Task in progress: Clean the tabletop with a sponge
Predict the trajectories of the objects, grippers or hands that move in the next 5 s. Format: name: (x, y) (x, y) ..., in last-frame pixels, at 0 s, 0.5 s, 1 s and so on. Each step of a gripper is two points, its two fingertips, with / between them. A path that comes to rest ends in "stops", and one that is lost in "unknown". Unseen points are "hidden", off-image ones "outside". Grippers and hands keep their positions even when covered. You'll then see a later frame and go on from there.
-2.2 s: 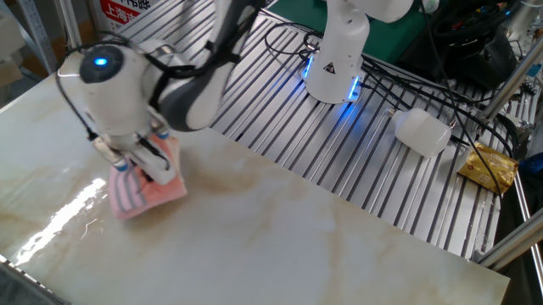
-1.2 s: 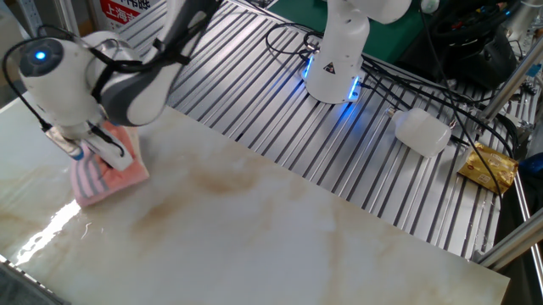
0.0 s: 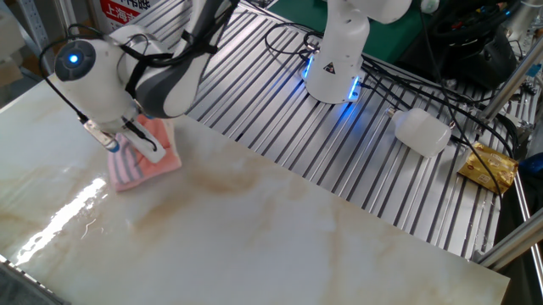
pink striped cloth: (143, 153) (159, 157) (177, 162) (189, 167) (184, 164) (167, 162) (153, 169) (138, 180) (121, 194) (118, 197) (114, 201)
gripper: (137, 144)/(144, 150) (154, 148)/(162, 155) (175, 153)/(182, 161) (189, 161)/(195, 168) (183, 158)/(189, 165) (165, 156)/(172, 162) (143, 165)/(150, 171) (127, 178)/(134, 184) (117, 185)/(124, 192) stops

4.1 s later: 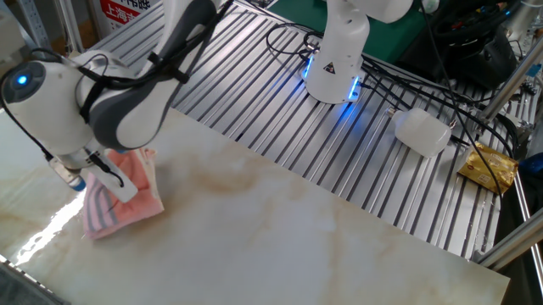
pink striped cloth: (121, 194) (117, 198) (113, 202) (109, 206) (117, 206) (124, 207) (132, 208) (147, 193) (148, 184) (125, 188) (105, 197)
gripper: (117, 185)/(124, 192) (120, 187)/(127, 195) (120, 187)/(127, 195) (111, 192)/(117, 200) (100, 206)/(107, 215) (106, 209)/(112, 218) (128, 200)/(134, 209) (146, 185)/(151, 194) (149, 178)/(155, 186) (134, 173)/(140, 181) (100, 186)/(107, 195)

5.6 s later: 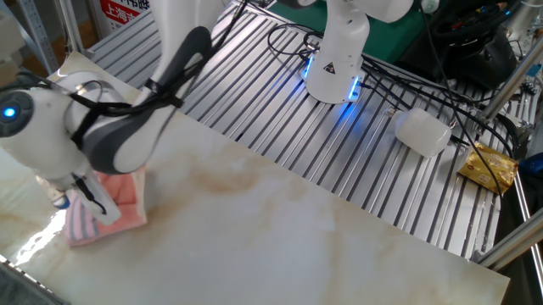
pink striped cloth: (106, 205) (130, 217) (151, 205) (157, 197) (149, 188) (142, 178) (132, 174) (136, 175) (155, 174) (164, 174) (152, 175)
gripper: (105, 196)/(111, 204) (122, 205)/(128, 214) (150, 200)/(156, 209) (159, 192)/(165, 201) (162, 178)/(168, 187) (148, 169)/(154, 178) (130, 164)/(136, 173) (133, 165)/(139, 173) (149, 165)/(155, 173) (169, 162)/(174, 171) (150, 168)/(155, 176)

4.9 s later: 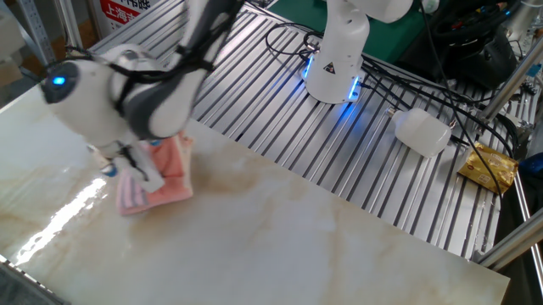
pink striped cloth: (156, 175) (136, 175) (145, 175) (152, 170) (164, 163) (183, 158) (194, 163) (197, 166) (192, 166) (182, 161) (170, 153)
gripper: (157, 167)/(162, 176) (132, 169)/(137, 177) (142, 167)/(147, 176) (142, 166)/(147, 175) (159, 157)/(164, 166) (176, 150)/(181, 158) (194, 158)/(198, 166) (196, 161)/(201, 169) (194, 162)/(198, 170) (188, 160)/(192, 169) (170, 149)/(175, 157)

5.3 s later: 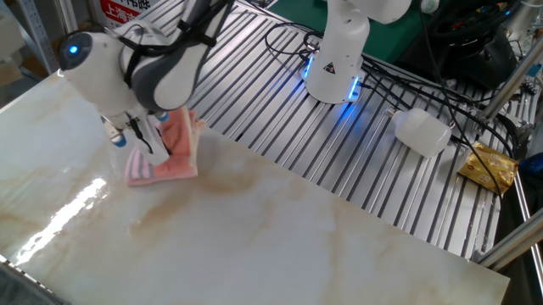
pink striped cloth: (165, 150) (155, 144) (149, 140) (143, 138) (133, 132) (123, 128) (113, 123) (113, 124) (119, 128) (137, 136) (156, 145)
gripper: (162, 144)/(166, 152) (154, 140)/(158, 148) (148, 138)/(152, 146) (148, 138)/(151, 146) (133, 130)/(136, 138) (121, 124)/(124, 132) (113, 121)/(116, 129) (110, 118)/(112, 126) (123, 127)/(125, 135) (140, 134)/(142, 142) (164, 143)/(166, 152)

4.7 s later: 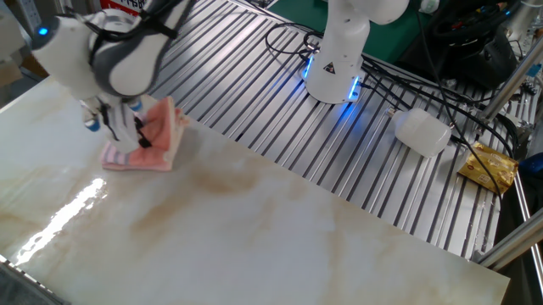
pink striped cloth: (144, 139) (165, 148) (166, 150) (172, 157) (180, 165) (195, 175) (203, 175) (204, 175) (204, 175) (209, 177) (209, 178)
gripper: (147, 136)/(148, 145) (165, 144)/(167, 152) (168, 147)/(170, 155) (169, 149)/(171, 157) (178, 161)/(181, 170) (197, 174)/(200, 182) (208, 174)/(210, 182) (205, 173)/(209, 181) (205, 173)/(208, 181) (209, 174)/(212, 183) (212, 175)/(216, 184)

